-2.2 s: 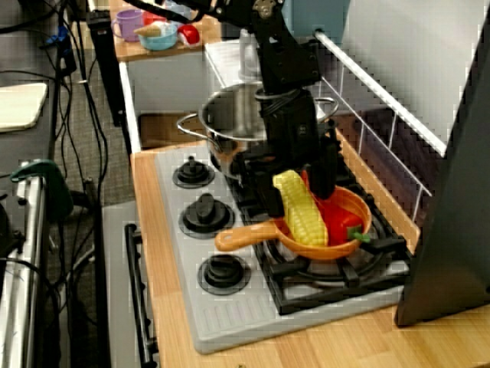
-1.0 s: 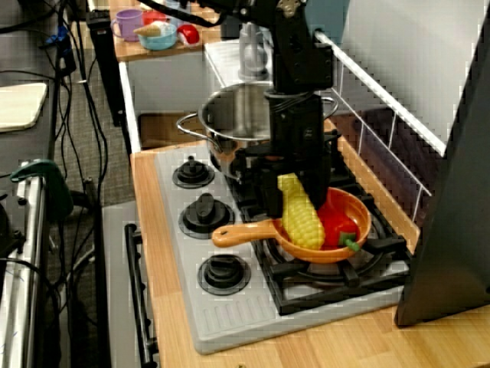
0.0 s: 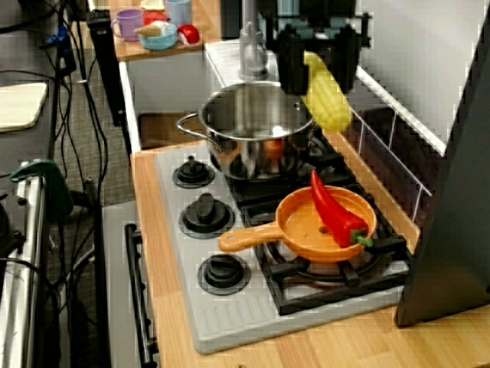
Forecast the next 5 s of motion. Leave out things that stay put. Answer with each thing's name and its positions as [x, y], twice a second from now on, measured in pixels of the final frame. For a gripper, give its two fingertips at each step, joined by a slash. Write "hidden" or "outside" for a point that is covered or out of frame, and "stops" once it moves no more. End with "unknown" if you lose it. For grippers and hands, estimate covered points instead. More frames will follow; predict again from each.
yellow toy corn cob: [325, 94] [297, 62] [269, 41] [252, 64] [259, 137] stops
black robot gripper: [297, 92]/[341, 89] [270, 61]/[312, 57] [244, 42]/[284, 36] [225, 42]/[267, 34] [235, 59]/[283, 51] [263, 77]/[311, 70] [269, 84]/[321, 79] [267, 90]/[325, 88] [264, 97]/[322, 97] [258, 107]/[308, 103] [260, 110]/[295, 103]

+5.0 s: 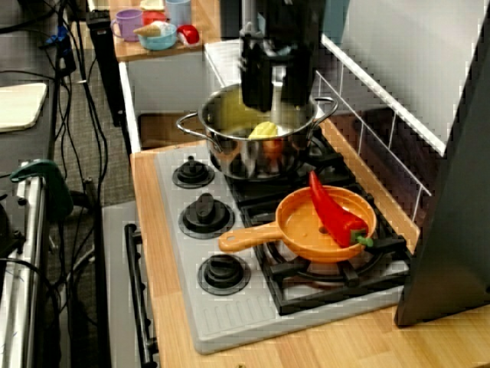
yellow toy corn cob: [262, 137] [262, 137] [262, 137] [262, 137] [262, 137] [262, 137] [262, 137] [262, 137] [262, 137] [249, 150] hidden
black robot gripper: [260, 110]/[295, 103] [261, 124]/[284, 112] [261, 129]/[277, 112] [261, 129]/[275, 112] [261, 133]/[273, 115] [267, 137]/[272, 117] [273, 137]/[270, 118] [279, 149]/[274, 126] [287, 169]/[280, 139] [273, 199]/[271, 164] [274, 177]/[275, 153]

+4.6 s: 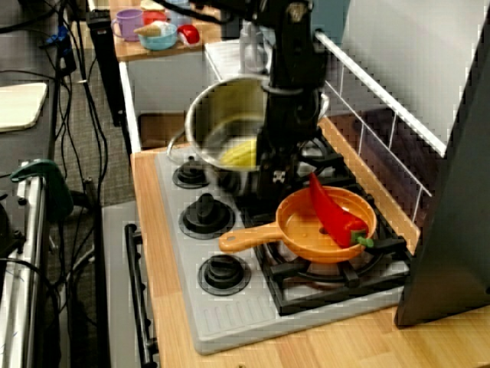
steel pot with two handles: [247, 135] [264, 127] [276, 119] [277, 116] [277, 116] [277, 117] [277, 117] [277, 117] [278, 118] stops
black robot gripper: [270, 201]/[269, 168] [276, 171]/[276, 150] [279, 149]/[281, 135] [279, 146]/[281, 134] [282, 151]/[283, 137] [282, 154]/[283, 138] [276, 156]/[280, 136] [279, 143]/[287, 120] [275, 141]/[290, 120] [271, 140]/[292, 120] [266, 138]/[295, 120]

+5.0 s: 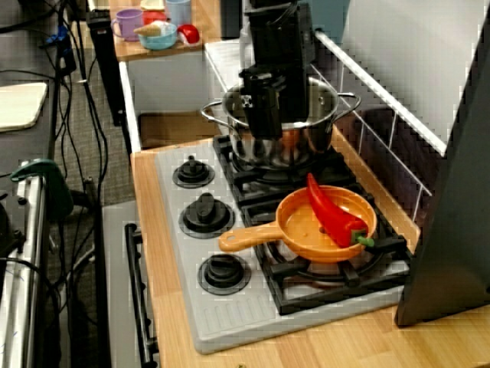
black robot gripper: [266, 138]/[295, 120] [257, 166]/[288, 147] [253, 166]/[279, 144] [259, 171]/[274, 146] [265, 176]/[269, 149] [264, 176]/[269, 149] [268, 171]/[273, 145] [270, 163]/[280, 139] [269, 157]/[285, 136] [263, 160]/[292, 145] [258, 178]/[292, 165]

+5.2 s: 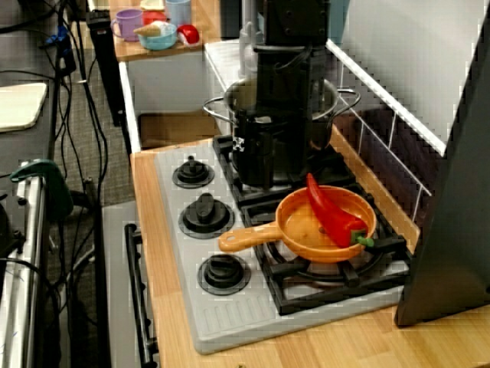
black robot gripper: [257, 186]/[292, 175] [278, 206]/[312, 182] [293, 215]/[326, 183] [298, 206]/[332, 175] [306, 209]/[338, 178] [314, 214]/[345, 184] [323, 220]/[352, 189] [325, 226]/[353, 195] [321, 228]/[349, 198] [321, 228]/[349, 199] [324, 229]/[347, 203]

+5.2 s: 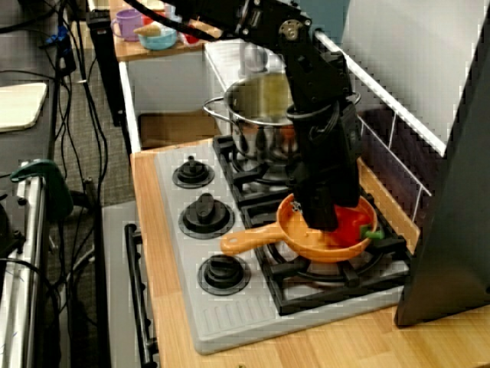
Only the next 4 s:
red toy chili pepper: [341, 219] [351, 224] [348, 223] [346, 222] [346, 220] [346, 220] [347, 219] [345, 214] [342, 210]
black robot gripper: [325, 229]/[346, 205] [332, 219]/[345, 207] [324, 222]/[342, 204] [317, 226]/[339, 200] [317, 229]/[340, 201] [319, 232]/[342, 203] [322, 232]/[342, 205] [323, 227]/[340, 202] [321, 223]/[338, 199]

